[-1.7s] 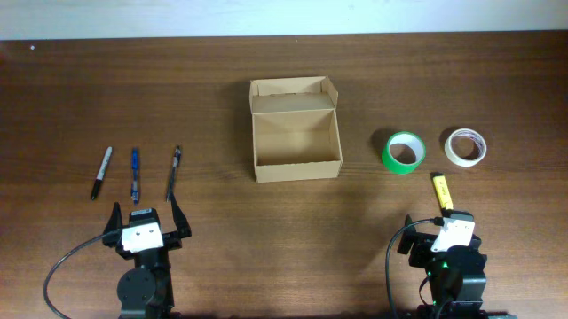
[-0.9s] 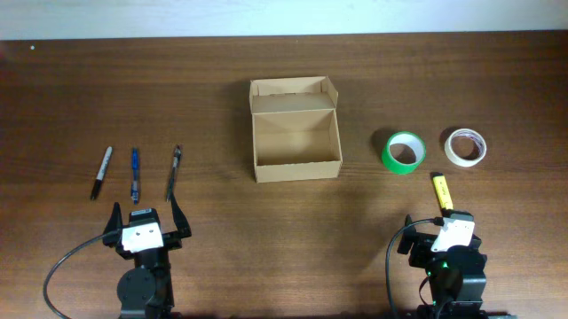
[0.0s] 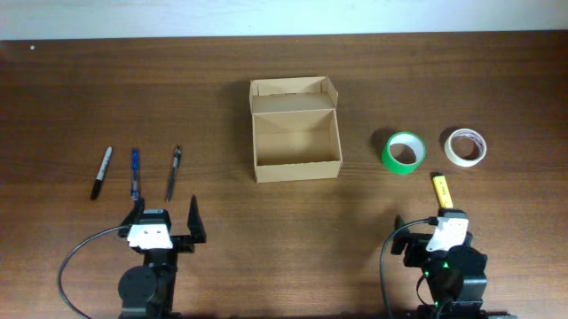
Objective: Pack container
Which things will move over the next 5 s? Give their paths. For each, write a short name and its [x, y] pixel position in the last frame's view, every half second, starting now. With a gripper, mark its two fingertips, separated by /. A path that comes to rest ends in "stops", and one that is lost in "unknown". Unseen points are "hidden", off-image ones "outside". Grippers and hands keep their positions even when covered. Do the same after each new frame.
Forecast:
green tape roll: [404, 152] [404, 152] [404, 152] [404, 152] [404, 152] [405, 157] [401, 135] [368, 123] [320, 131] [281, 138] [278, 145]
robot's left gripper: [145, 198]/[193, 197] [125, 176]/[177, 172] [110, 116]/[158, 111] [121, 124]/[166, 119] stops
robot's right gripper: [397, 217]/[440, 217] [381, 207]/[422, 198] [395, 139]/[442, 136] [416, 125]/[449, 136] [411, 148]/[440, 157] [411, 168]/[429, 173] [420, 156]/[420, 156] [335, 107]/[335, 106] [290, 109]/[291, 109] [290, 131]/[290, 131] [286, 142]/[290, 137]

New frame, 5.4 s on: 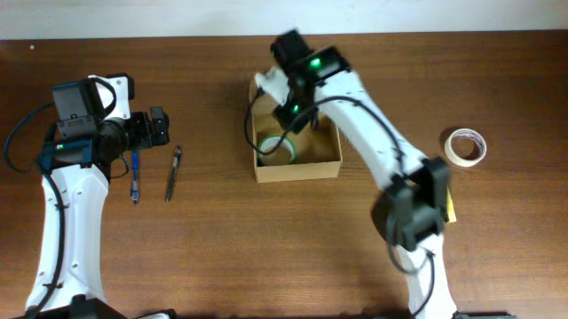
white tape roll: [465, 147] [465, 147] [465, 147] [465, 147] [465, 153] [444, 107] [380, 92] [298, 123] [282, 135] [281, 133] [282, 129]
robot's right gripper: [284, 124]/[294, 112] [467, 55]/[503, 54] [483, 138]/[502, 151] [478, 151]/[495, 162] [476, 166]/[482, 170] [465, 136]/[465, 136] [322, 85]/[322, 84] [297, 114]/[297, 114] [292, 126]/[292, 126] [284, 133]/[292, 123] [294, 108]/[309, 90]

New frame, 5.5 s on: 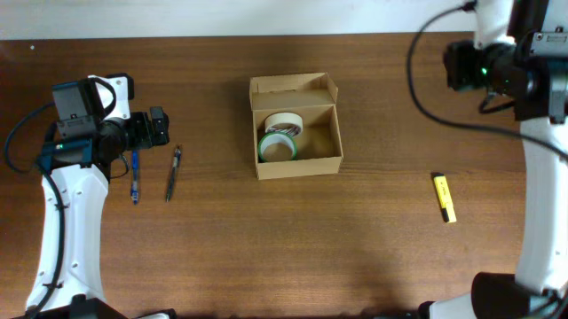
yellow highlighter: [444, 197] [444, 197] [444, 197] [446, 197] [448, 197] [394, 171] [340, 145] [297, 128] [297, 145] [298, 157] [302, 160]
robot's right gripper: [446, 59]/[478, 54] [443, 166]/[468, 171] [442, 177]/[467, 181] [436, 192]/[458, 193] [445, 194]/[448, 194] [407, 140]/[409, 140] [305, 112]/[306, 111] [288, 129]/[288, 127] [290, 154]/[290, 153] [289, 164]/[289, 150] [286, 118]/[297, 90]

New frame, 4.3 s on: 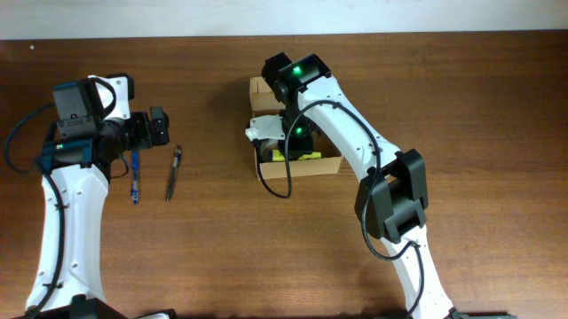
grey marker with black cap: hidden hidden hidden hidden [101, 173] [101, 173] [101, 173] [101, 173] [101, 161] [101, 142] [114, 128]
robot's left gripper: [121, 124]/[166, 119] [121, 124]/[166, 119] [129, 136]/[172, 131] [104, 147]/[151, 146] [77, 173]/[125, 172] [82, 167]/[122, 164] [82, 165]/[116, 165] [90, 174]/[114, 174] [88, 173]/[118, 173] [110, 172]/[111, 172] [96, 99]/[96, 99]
robot's right gripper: [290, 161]/[289, 154] [284, 149]/[287, 129] [427, 51]/[467, 39] [476, 89]/[521, 104] [461, 106]/[501, 123] stops

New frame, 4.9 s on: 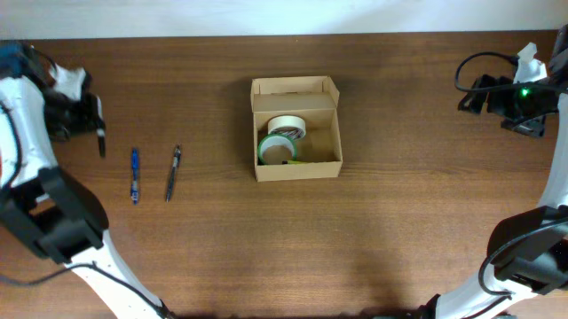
grey marker with black cap: [100, 127] [168, 133] [236, 139] [304, 144] [304, 147] stops
robot's left gripper: [102, 122]/[103, 122] [213, 52]/[214, 52] [280, 117]/[280, 118] [304, 145]/[304, 146] [303, 151]/[305, 162] [274, 79]/[284, 99] [149, 144]/[162, 144] [134, 185]/[148, 181] [123, 187]/[136, 183] [124, 186]/[139, 182] [136, 183]/[137, 182]

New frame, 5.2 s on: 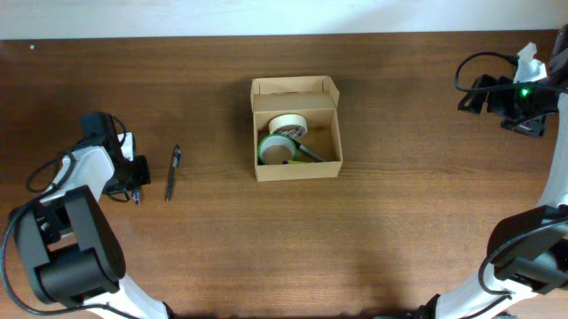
blue pen: [136, 176] [129, 76] hidden [297, 137] [300, 146] [306, 153] stops
robot's left gripper: [136, 184]/[137, 184] [137, 76]/[137, 77] [277, 114]/[277, 115] [292, 139]/[292, 139] [295, 148]/[295, 148] [284, 126]/[289, 141] [153, 94]/[179, 103] [156, 171]/[180, 170] [158, 175]/[177, 177] [158, 179]/[178, 182] [166, 180]/[184, 182]

